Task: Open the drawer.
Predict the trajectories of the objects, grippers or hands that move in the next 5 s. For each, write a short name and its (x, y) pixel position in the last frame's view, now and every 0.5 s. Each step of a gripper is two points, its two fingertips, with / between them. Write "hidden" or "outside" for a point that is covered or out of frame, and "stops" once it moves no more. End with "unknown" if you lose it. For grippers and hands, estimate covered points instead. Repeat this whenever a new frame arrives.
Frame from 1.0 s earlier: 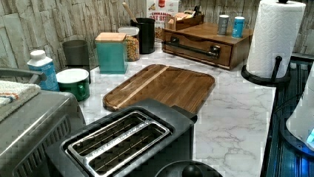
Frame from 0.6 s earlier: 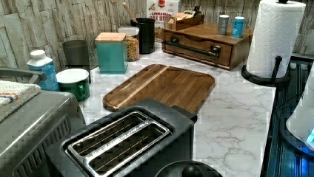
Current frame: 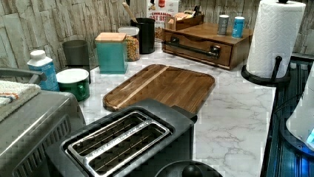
black robot gripper: (128, 6)/(153, 3) (145, 13)/(165, 9) (160, 10)/(178, 6) (172, 15)/(187, 10) (176, 29)/(191, 24) (177, 43)/(191, 37) (176, 49)/(189, 42) (175, 55)/(188, 47) (178, 60)/(190, 51) (176, 61)/(189, 52) (171, 62)/(185, 53)

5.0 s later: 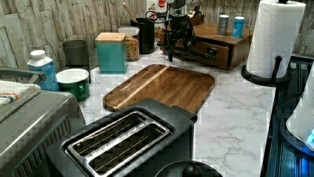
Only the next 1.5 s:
wooden drawer with black handle: (202, 46) (194, 51) (184, 56) (184, 56)
black robot gripper: (171, 62)/(185, 53) (159, 68)/(175, 59) (145, 76)/(162, 66) (146, 77)/(163, 66)

